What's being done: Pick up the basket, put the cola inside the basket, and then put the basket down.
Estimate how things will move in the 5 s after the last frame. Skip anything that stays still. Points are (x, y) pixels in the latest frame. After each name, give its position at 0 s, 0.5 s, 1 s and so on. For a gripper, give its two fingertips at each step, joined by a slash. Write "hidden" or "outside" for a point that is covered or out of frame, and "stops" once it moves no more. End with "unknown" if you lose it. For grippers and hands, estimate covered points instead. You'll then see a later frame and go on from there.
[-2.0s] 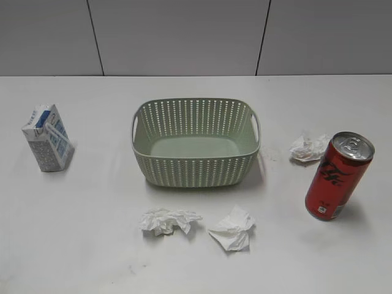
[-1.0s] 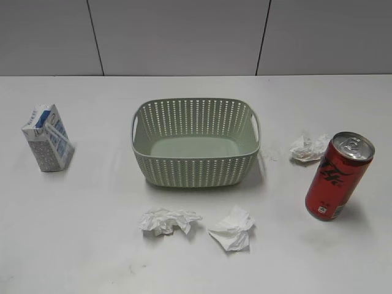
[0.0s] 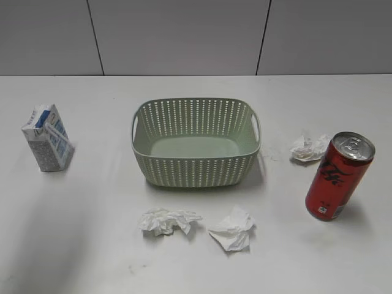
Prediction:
green perforated plastic basket: (196, 142) (196, 142) (196, 142) (196, 142) (205, 145) (191, 132) (172, 127) (145, 133) (147, 141) (163, 149) (169, 152)
robot's left gripper: outside (59, 59)/(96, 65) (119, 117)/(151, 121) (134, 141)/(161, 143) (150, 144)/(150, 144) (135, 134)/(135, 134) (116, 107)/(116, 107) (75, 138)/(75, 138) (78, 142)/(78, 142) (103, 150)/(103, 150) (105, 155)/(105, 155)
robot's right gripper: outside outside outside outside outside outside outside outside outside (391, 136)/outside (340, 140)/(382, 133)

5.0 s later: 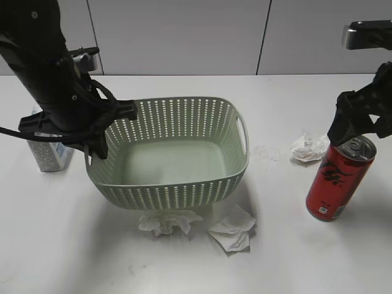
green perforated plastic basket: (169, 153) (169, 152) (170, 149) (178, 142) (186, 134) (189, 132) (187, 138) (190, 138) (201, 131) (209, 134) (209, 137)
red cola can: (339, 176) (339, 176) (343, 179) (296, 153) (248, 127) (222, 115) (221, 122) (227, 122) (242, 113) (247, 118) (246, 120)
robot's left gripper: (105, 155)/(105, 155) (105, 154)/(105, 154) (106, 151)/(106, 151) (121, 127)/(121, 127) (131, 127)/(131, 127) (126, 129)/(126, 129) (125, 132)/(125, 132) (126, 136)/(126, 136) (135, 130)/(135, 130) (155, 130)/(155, 130) (156, 135)/(156, 135)
robot's right gripper: (337, 142)/(379, 135) (327, 174)/(366, 168) (333, 172)/(365, 167) (325, 57)/(360, 43) (221, 60)/(250, 44) (208, 116)/(232, 98) (207, 120)/(230, 101) (210, 81)/(241, 60) outside outside outside

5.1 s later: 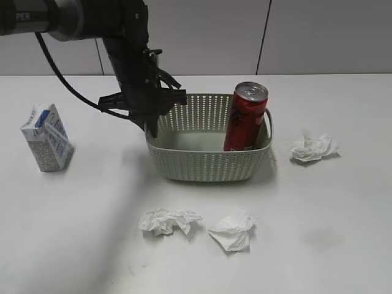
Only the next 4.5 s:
robot's left gripper: (156, 134)/(156, 134) (139, 136)/(171, 134) (124, 108)/(161, 106) (54, 24)/(95, 26) outside/(17, 43) outside outside outside stops

